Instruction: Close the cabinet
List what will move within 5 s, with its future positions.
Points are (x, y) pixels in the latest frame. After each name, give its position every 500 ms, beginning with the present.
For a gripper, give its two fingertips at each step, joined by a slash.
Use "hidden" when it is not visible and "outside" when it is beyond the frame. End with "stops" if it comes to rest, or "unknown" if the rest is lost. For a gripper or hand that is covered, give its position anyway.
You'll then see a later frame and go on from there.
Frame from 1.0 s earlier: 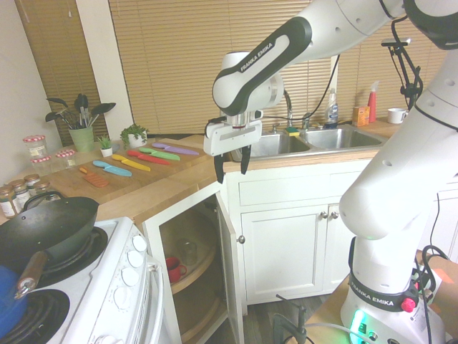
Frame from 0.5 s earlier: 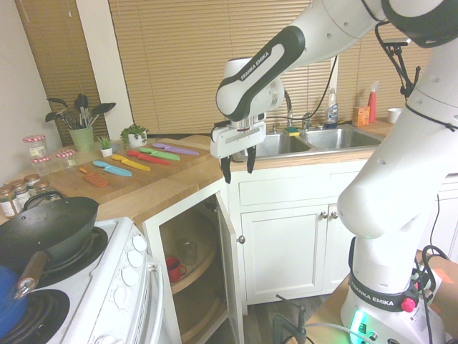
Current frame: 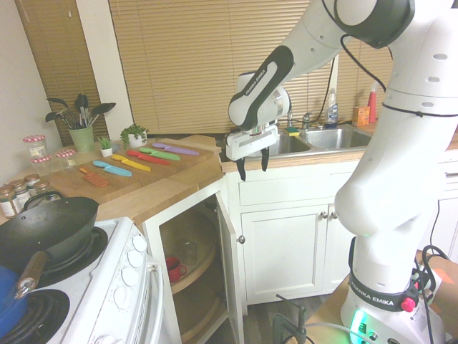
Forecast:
white cabinet door with silver knob: (231, 276) (231, 276) (231, 276) (231, 276) (231, 276) (231, 276) (231, 276) (231, 276) (230, 276) (220, 278) (205, 276)
robot gripper: (243, 181)/(264, 171) (243, 203)/(264, 194) (242, 208)/(262, 200) (241, 212)/(260, 206) (243, 215)/(258, 210) (249, 215)/(256, 212) (250, 217)/(254, 215) (240, 218)/(242, 216) (233, 222)/(236, 220) (217, 226)/(220, 224) (193, 224)/(196, 221)

